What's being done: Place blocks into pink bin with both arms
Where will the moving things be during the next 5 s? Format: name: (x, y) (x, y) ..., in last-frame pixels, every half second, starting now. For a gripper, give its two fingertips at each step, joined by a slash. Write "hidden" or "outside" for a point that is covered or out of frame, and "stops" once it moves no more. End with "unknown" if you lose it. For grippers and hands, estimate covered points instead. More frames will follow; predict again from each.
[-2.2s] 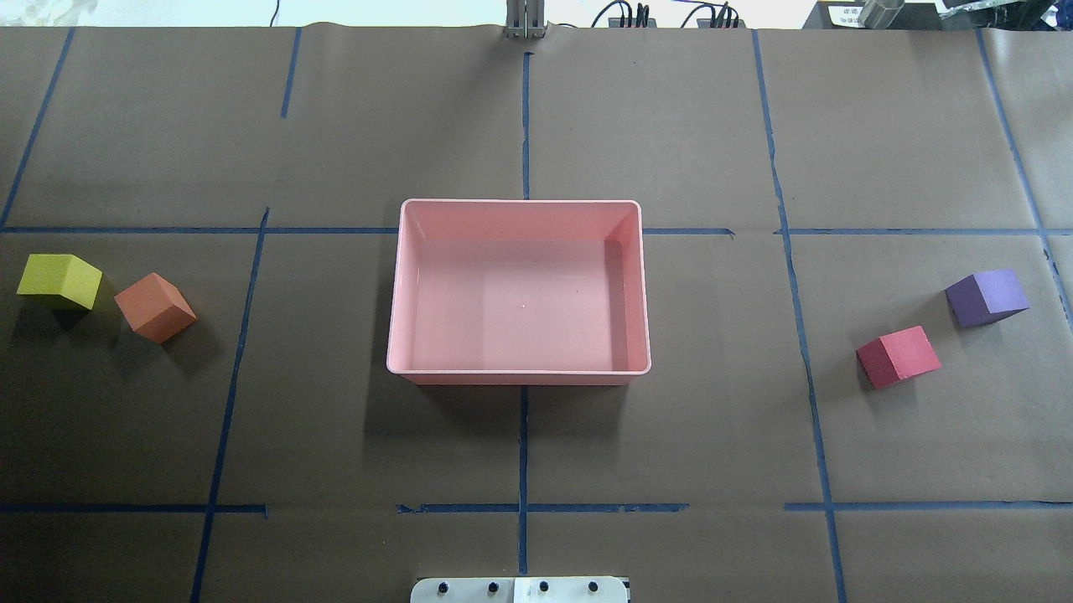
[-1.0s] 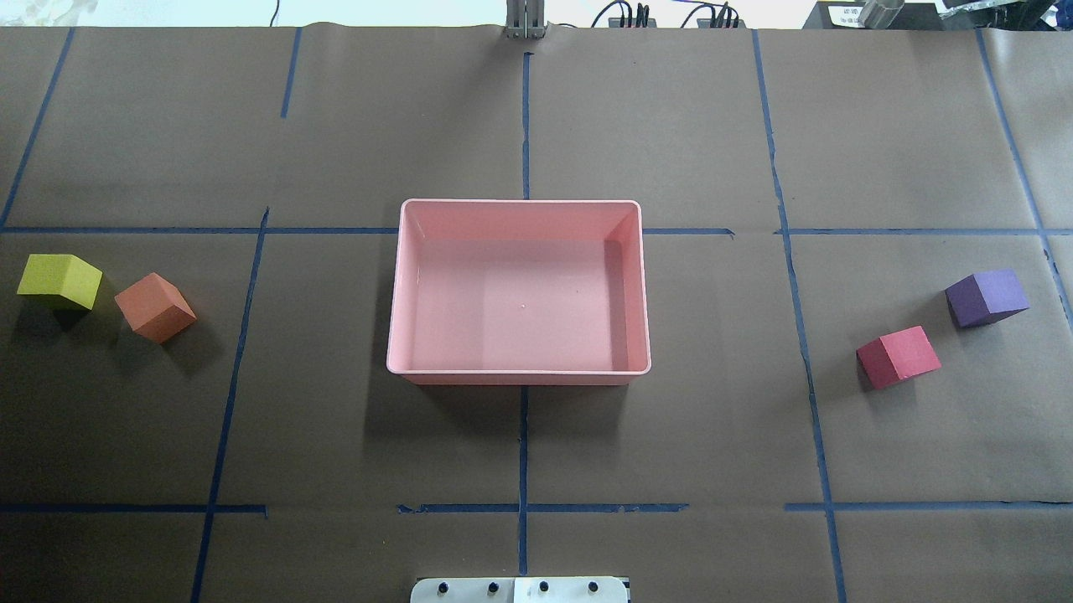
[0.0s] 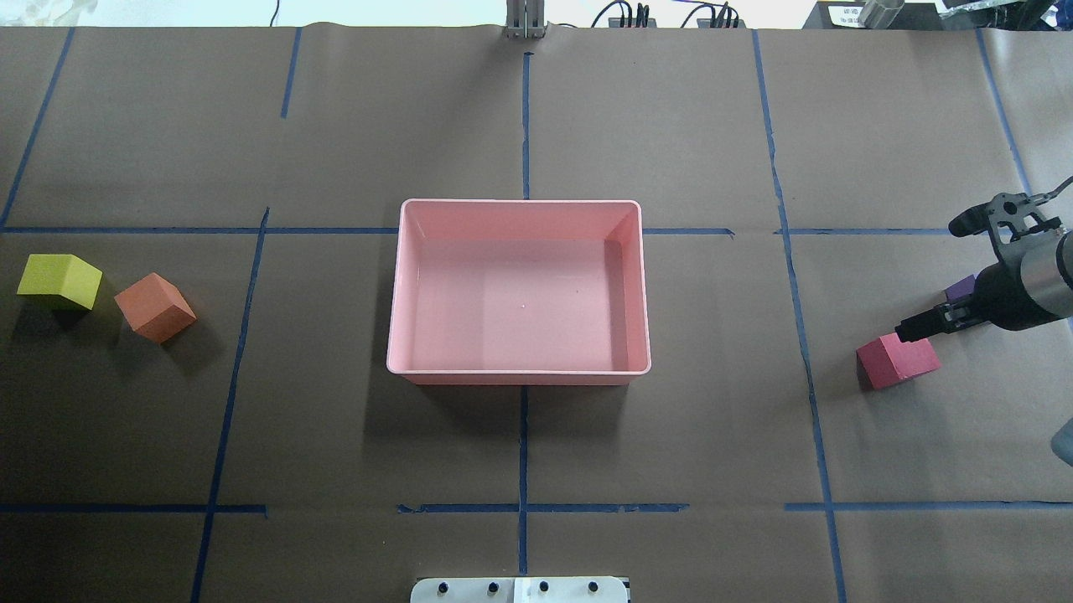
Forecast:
red block: (897, 357) (897, 357) (897, 357) (892, 355) (834, 326) (739, 278) (627, 274) (556, 293) (570, 315) stops
robot's right gripper: (901, 333)/(957, 315) (887, 359)/(942, 340) (868, 374)/(920, 353) (862, 372)/(903, 355) (837, 349)/(873, 335) (715, 282)/(758, 277) (597, 271)/(645, 276) (526, 292)/(573, 298) (520, 297)/(590, 305) (564, 248)/(634, 250) (698, 187)/(767, 173)

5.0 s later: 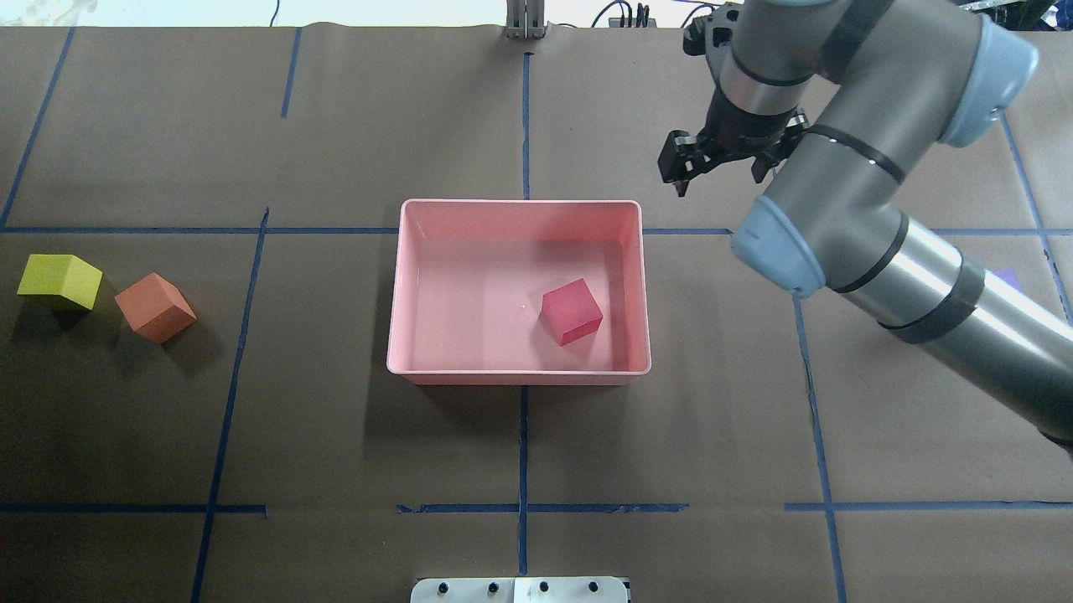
yellow block: (59, 281) (59, 281) (59, 281) (59, 281) (59, 281) (66, 270) (106, 220) (203, 188) (351, 223) (485, 288) (510, 302)
robot's left gripper: outside outside outside/(34, 274) (3, 289)/(63, 288) (19, 300)/(76, 301) (44, 292)/(84, 292) (90, 237)/(123, 240) (176, 194)/(212, 193) (351, 254)/(391, 246) (453, 301)/(503, 280) (455, 309)/(520, 282)
robot's right gripper: (689, 190)/(758, 177) (885, 181)/(943, 152) (979, 199)/(1032, 165) (989, 205)/(1041, 171) (992, 209)/(1045, 175) (993, 209)/(1045, 175) (996, 212)/(1049, 177) (1000, 218)/(1054, 183) (1007, 229)/(1060, 194) (1013, 239)/(1064, 204) (1018, 247)/(1069, 213)

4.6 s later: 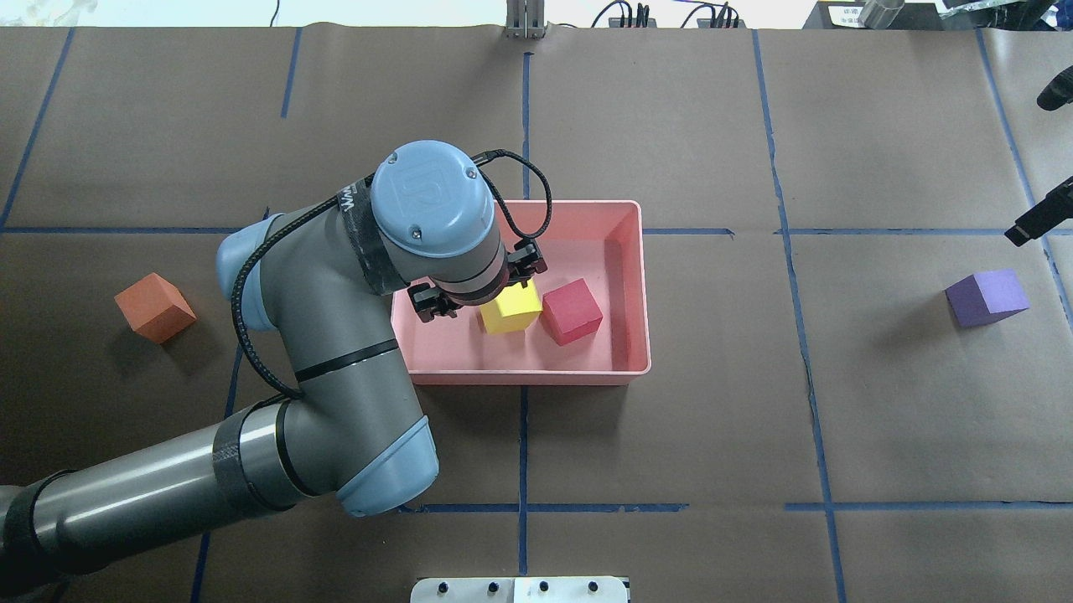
purple block: (986, 298) (986, 298) (986, 298) (986, 298) (982, 294) (960, 275) (911, 239) (826, 201) (718, 213) (617, 239) (557, 258)
robot's left gripper: (455, 306)/(514, 281) (453, 310)/(518, 283) (449, 311)/(514, 284) (449, 311)/(514, 284) (450, 311)/(515, 284) (444, 311)/(510, 288) (359, 314)/(431, 313) (239, 265)/(308, 283) (105, 227)/(170, 254) (37, 230)/(97, 260) (17, 249)/(75, 280)
robot's right gripper: (1013, 239)/(1064, 204) (1019, 253)/(1071, 221) (986, 276)/(1041, 256) (981, 310)/(1034, 292) (969, 321)/(1018, 302) (947, 301)/(980, 287) (896, 261)/(930, 249) (807, 223)/(845, 215) (696, 229)/(737, 224) (587, 260)/(632, 256) (526, 268)/(585, 262)

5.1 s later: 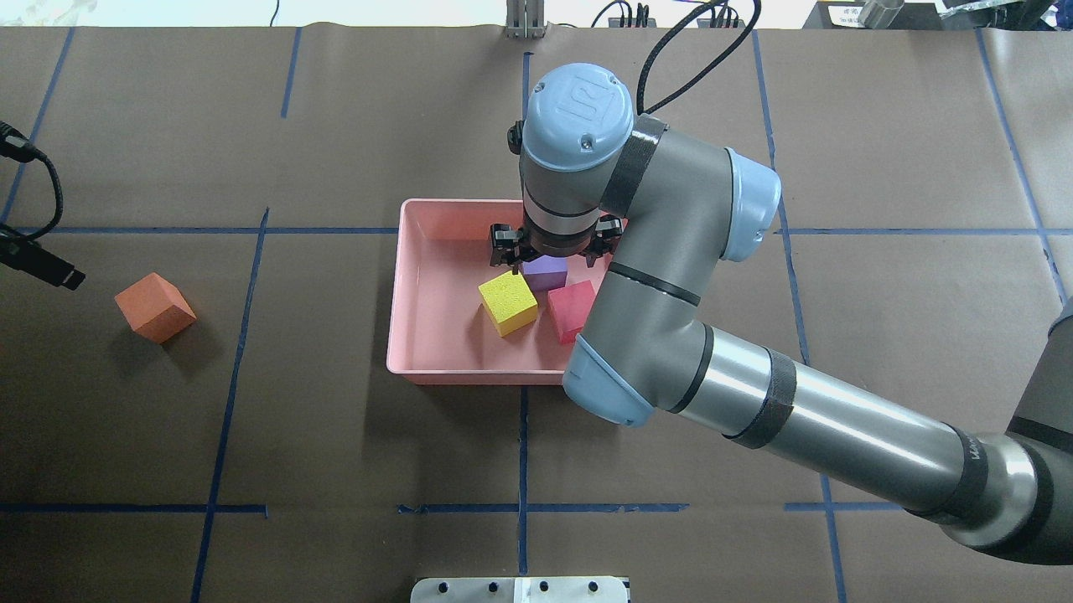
orange block: (154, 308) (154, 308) (154, 308) (154, 308) (154, 308) (164, 310) (211, 276) (269, 240) (357, 230) (441, 308) (463, 335)
robot's left gripper: (19, 249)/(76, 281) (48, 250)/(97, 285) (90, 271)/(132, 308) (109, 292)/(150, 329) (121, 301)/(160, 336) (146, 304)/(180, 337) (180, 288)/(209, 313) (245, 238)/(284, 255) (332, 224)/(383, 229) (378, 255)/(450, 253) (281, 243)/(353, 257)
robot's right gripper: (519, 267)/(586, 260) (537, 255)/(605, 247) (567, 262)/(636, 253) (576, 265)/(644, 257) (581, 267)/(649, 259) (588, 270)/(656, 262) (596, 266)/(664, 257) (661, 252)/(727, 236) (759, 237)/(820, 213) (842, 232)/(900, 203) (922, 238)/(976, 206)

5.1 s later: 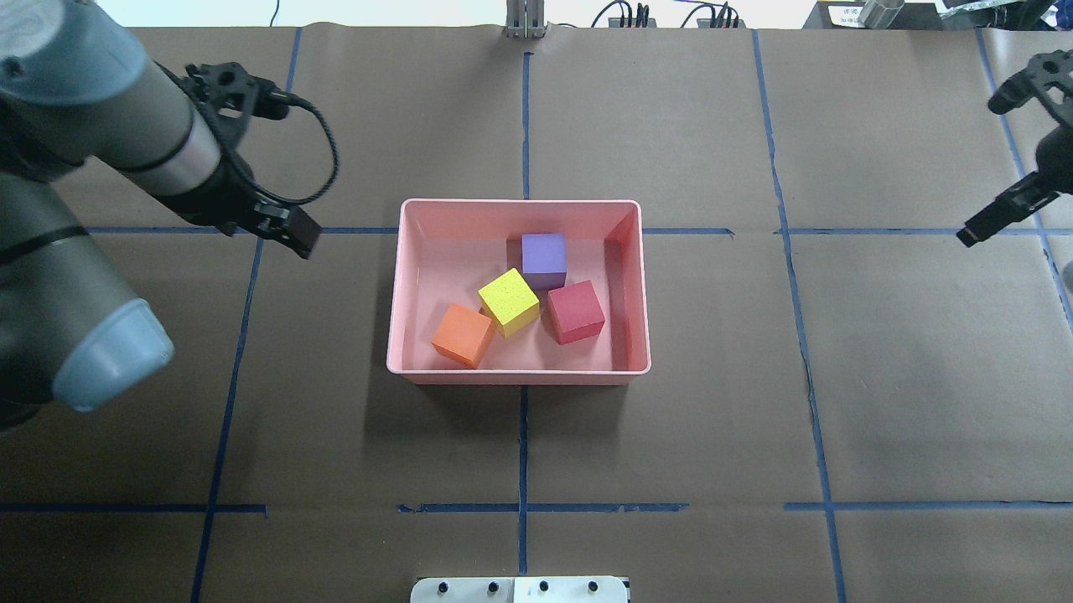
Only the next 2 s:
robot's left gripper: (234, 228)/(304, 248) (29, 175)/(93, 208) outside outside outside
robot's right gripper: (966, 241)/(1019, 207) outside outside outside outside

